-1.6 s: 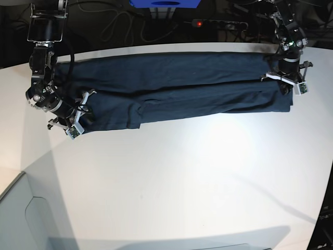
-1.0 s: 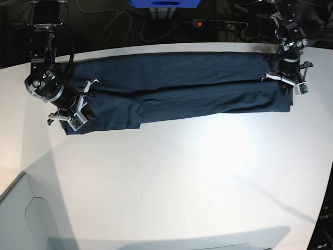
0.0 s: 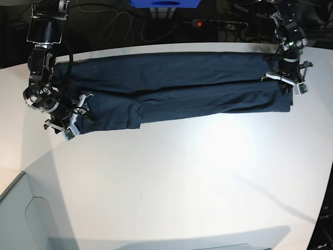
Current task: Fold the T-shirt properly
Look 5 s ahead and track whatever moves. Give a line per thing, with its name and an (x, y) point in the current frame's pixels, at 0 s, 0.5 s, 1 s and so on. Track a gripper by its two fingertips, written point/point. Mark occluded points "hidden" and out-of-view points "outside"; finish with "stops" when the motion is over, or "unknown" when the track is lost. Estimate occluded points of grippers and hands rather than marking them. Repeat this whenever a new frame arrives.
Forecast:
robot's right gripper: (88, 126)/(75, 133) (97, 123)/(86, 130) (91, 130)/(91, 130) (86, 119)/(86, 120) (87, 130)/(83, 132) (87, 127)/(83, 129) (87, 112)/(86, 112) (85, 113)/(76, 118) (91, 107)/(76, 114) (87, 110)/(87, 110) (89, 100)/(88, 100)

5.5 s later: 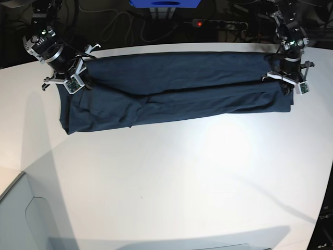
dark navy T-shirt: (169, 87) (169, 87) (170, 87) (170, 86) (171, 86) (171, 85) (171, 85) (172, 85) (172, 85) (170, 86) (158, 88)
robot's left gripper: (293, 94)/(292, 94) (293, 93)/(292, 94) (297, 93)/(296, 93) (298, 94)/(297, 94) (296, 93)/(295, 93) (298, 88)/(293, 90) (312, 85)/(300, 89) (309, 80)/(295, 86) (302, 77)/(289, 82) (291, 85)/(289, 85) (229, 102)/(227, 102)
robot's right gripper: (85, 93)/(84, 93) (103, 90)/(87, 101) (93, 91)/(92, 92) (92, 83)/(92, 83) (91, 81)/(89, 82) (87, 85)/(73, 95) (98, 92)/(85, 100) stops

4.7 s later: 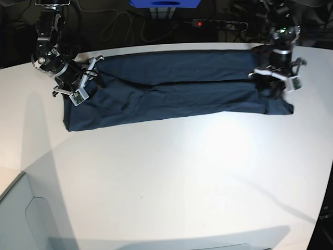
dark navy T-shirt: (170, 86) (152, 89) (145, 89) stops
robot's left gripper: (278, 97)/(277, 98) (200, 99)/(198, 99) (171, 93)/(169, 93) (167, 93)/(165, 92) (158, 93)/(156, 92) (164, 97)/(151, 91) (200, 111)/(180, 105) (180, 90)/(163, 83) (154, 87)/(138, 75) (213, 106)/(194, 99) (260, 95)/(243, 94)
robot's right gripper: (98, 93)/(85, 100) (98, 93)/(86, 101) (98, 95)/(85, 102) (98, 95)/(85, 103) (98, 95)/(85, 103) (98, 95)/(85, 102) (97, 99)/(84, 107) (97, 101)/(84, 110) (71, 111)/(54, 117) (78, 102)/(58, 108) (77, 103)/(64, 106)

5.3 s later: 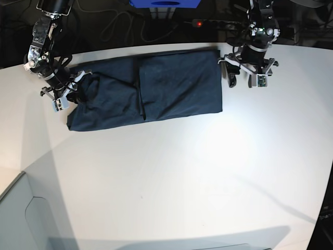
dark navy T-shirt: (144, 89) (151, 90) (178, 86) (184, 85) (184, 84) (184, 84) stops
robot's left gripper: (255, 88)/(239, 88) (241, 94)/(224, 94) (239, 94)/(223, 93) (240, 93)/(224, 93) (274, 94)/(257, 96) (314, 83)/(298, 88) (313, 86)/(297, 91) (314, 85)/(298, 90) (251, 61)/(235, 64) (217, 54)/(201, 55) (203, 54)/(200, 54)
robot's right gripper: (79, 103)/(77, 103) (94, 118)/(92, 119) (183, 96)/(182, 97) (200, 91)/(199, 93) (200, 89)/(195, 99) (166, 101)/(151, 118) (193, 62)/(182, 80) (191, 65)/(179, 83) (161, 87)/(146, 103) (158, 90)/(143, 105) (157, 89)/(142, 104)

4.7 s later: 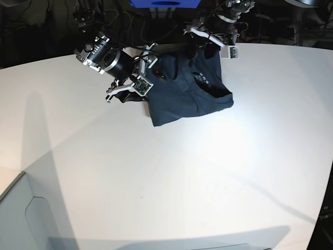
robot's left gripper: (212, 55)/(196, 56) (206, 51)/(205, 51) (220, 56)/(219, 56) (225, 54)/(213, 54) (226, 53)/(220, 53) (226, 58)/(220, 58) (217, 58)/(217, 58) (231, 58)/(231, 58) (231, 50)/(223, 51) (244, 66)/(233, 67) (230, 72)/(218, 74)

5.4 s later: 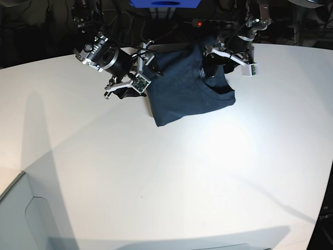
dark navy T-shirt: (188, 83) (171, 89) (155, 95) (141, 94) (135, 94) stops
robot's left gripper: (231, 70)/(216, 73) (222, 83)/(220, 83) (183, 119)/(181, 118) (143, 128)/(142, 126) (144, 163)/(139, 146) (215, 183)/(200, 169) (274, 126)/(257, 122) (279, 98)/(263, 95) (275, 78)/(259, 74) (258, 53)/(258, 53) (236, 7)/(236, 7)
robot's right gripper: (154, 85)/(140, 100) (133, 96)/(116, 109) (96, 95)/(78, 104) (77, 92)/(58, 98) (82, 89)/(63, 95) (100, 84)/(99, 85) (106, 80)/(105, 80) (90, 81)/(89, 81) (99, 72)/(98, 72) (69, 59)/(68, 59) (91, 19)/(90, 19)

